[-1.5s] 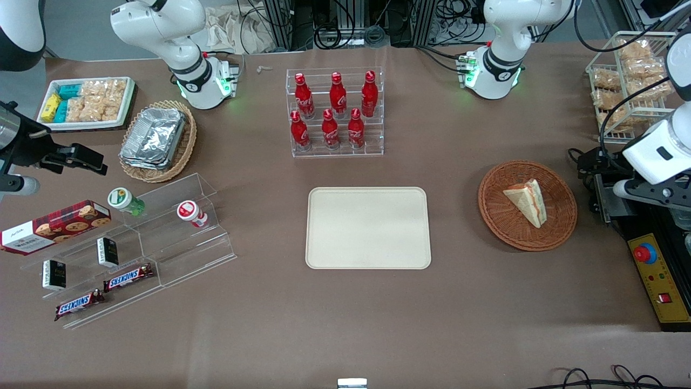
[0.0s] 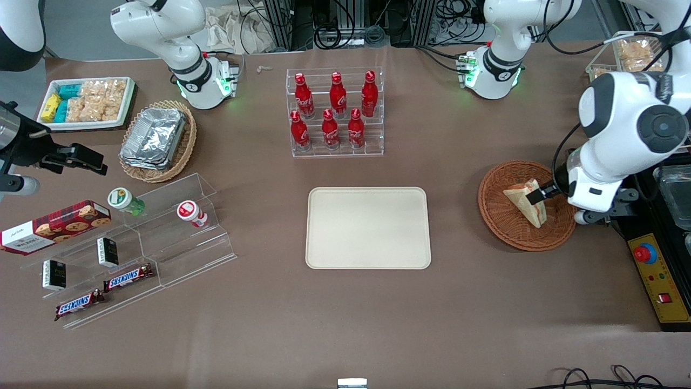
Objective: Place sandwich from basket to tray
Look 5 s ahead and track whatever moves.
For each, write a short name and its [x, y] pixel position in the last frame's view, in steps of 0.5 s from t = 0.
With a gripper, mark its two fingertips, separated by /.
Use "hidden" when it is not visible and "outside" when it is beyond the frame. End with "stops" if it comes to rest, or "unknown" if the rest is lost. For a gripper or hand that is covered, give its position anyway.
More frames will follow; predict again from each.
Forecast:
triangular wrapped sandwich: [527, 201] [527, 201] [527, 201] [527, 201] [527, 201] [528, 203] [539, 207] [536, 203] [499, 205] [436, 217] [422, 225]
gripper: [533, 201]/[562, 185] [527, 195]/[554, 178] [529, 196]/[553, 179] [526, 194]/[548, 177] [521, 197]/[543, 181] [521, 199]/[535, 188] [530, 204]/[538, 197] [549, 198]/[555, 193] [488, 186]/[495, 183] [430, 206]/[437, 204] [411, 215]/[417, 214]

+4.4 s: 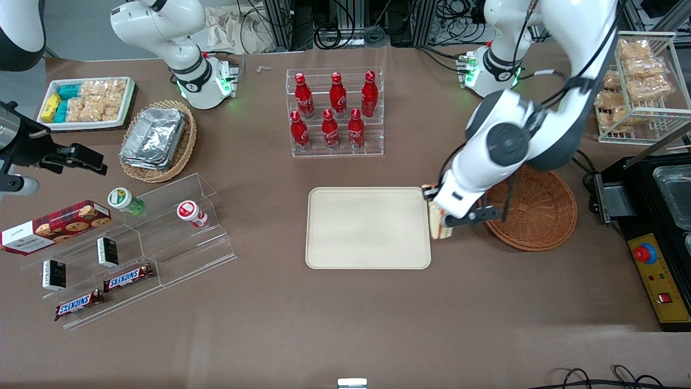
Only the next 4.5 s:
triangular wrapped sandwich: [438, 216] [424, 224] [416, 230] stops
gripper: [435, 201]/[442, 200] [412, 215]/[418, 214] [411, 221]/[417, 219] [406, 222]/[419, 219] [400, 226]/[428, 219] [421, 225]/[452, 216] [474, 205]/[510, 199] [542, 188]/[582, 188] [566, 177]/[608, 180] [564, 187]/[607, 191]

